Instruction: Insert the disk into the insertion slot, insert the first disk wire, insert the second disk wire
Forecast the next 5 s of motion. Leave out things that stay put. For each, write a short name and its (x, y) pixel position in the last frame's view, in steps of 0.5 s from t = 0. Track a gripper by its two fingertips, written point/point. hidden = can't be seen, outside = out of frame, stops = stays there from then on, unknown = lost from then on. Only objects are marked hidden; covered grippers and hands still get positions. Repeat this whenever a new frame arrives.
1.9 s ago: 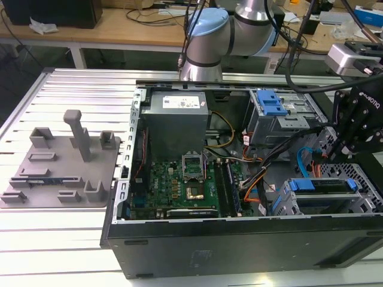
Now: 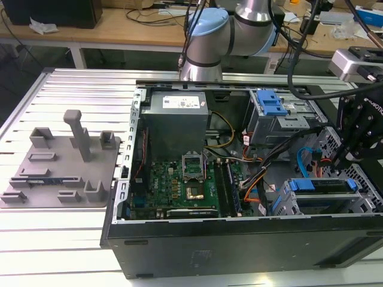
gripper: (342, 161)/(344, 164) (342, 162)/(344, 165) (341, 163)/(343, 165) (342, 164)/(344, 167) (343, 165)/(345, 168) (343, 165)/(344, 168) (342, 166)/(344, 169) (342, 166)/(344, 169) (343, 167)/(344, 170) stops

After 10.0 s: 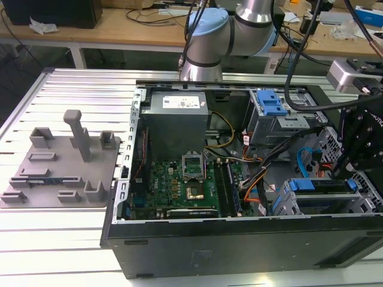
gripper: (343, 171)/(345, 174) (343, 172)/(345, 175) (343, 172)/(344, 175) (342, 173)/(344, 176) (342, 173)/(344, 177) (341, 174)/(343, 177) (340, 175)/(342, 178) (339, 177)/(341, 180) (340, 173)/(344, 180) (345, 167)/(349, 173) (350, 159)/(354, 165)

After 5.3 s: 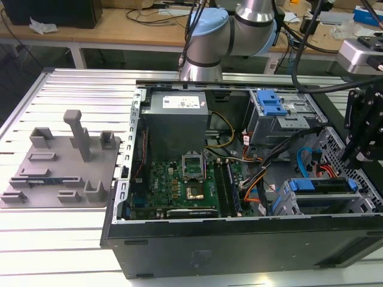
gripper: (350, 159)/(354, 165) (350, 159)/(354, 165) (350, 159)/(354, 165) (348, 155)/(352, 161) (341, 145)/(349, 156) (332, 143)/(340, 155) (320, 145)/(328, 156) (321, 148)/(324, 153) (320, 150)/(324, 154) (319, 149)/(324, 157) (319, 151)/(324, 159)

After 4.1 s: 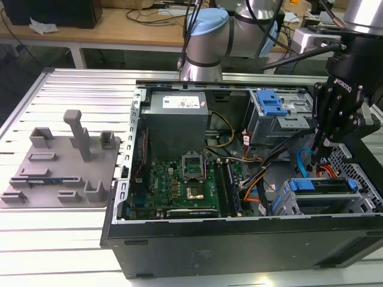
gripper: (320, 150)/(323, 155) (319, 149)/(324, 157) (319, 152)/(324, 159) (317, 153)/(323, 160) (318, 154)/(322, 158) (319, 155)/(321, 158) (319, 155)/(320, 157) (320, 157)/(322, 159) (327, 157)/(328, 160) (328, 159)/(330, 162) (331, 164)/(333, 167)

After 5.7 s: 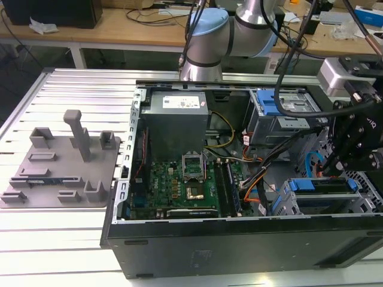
gripper: (333, 168)/(334, 171) (332, 169)/(334, 172) (333, 171)/(334, 174) (333, 171)/(334, 174) (333, 171)/(334, 175) (333, 172)/(334, 175) (331, 174)/(333, 177) (331, 175)/(332, 178) (329, 177)/(331, 180) (328, 175)/(332, 182) (333, 168)/(337, 175)

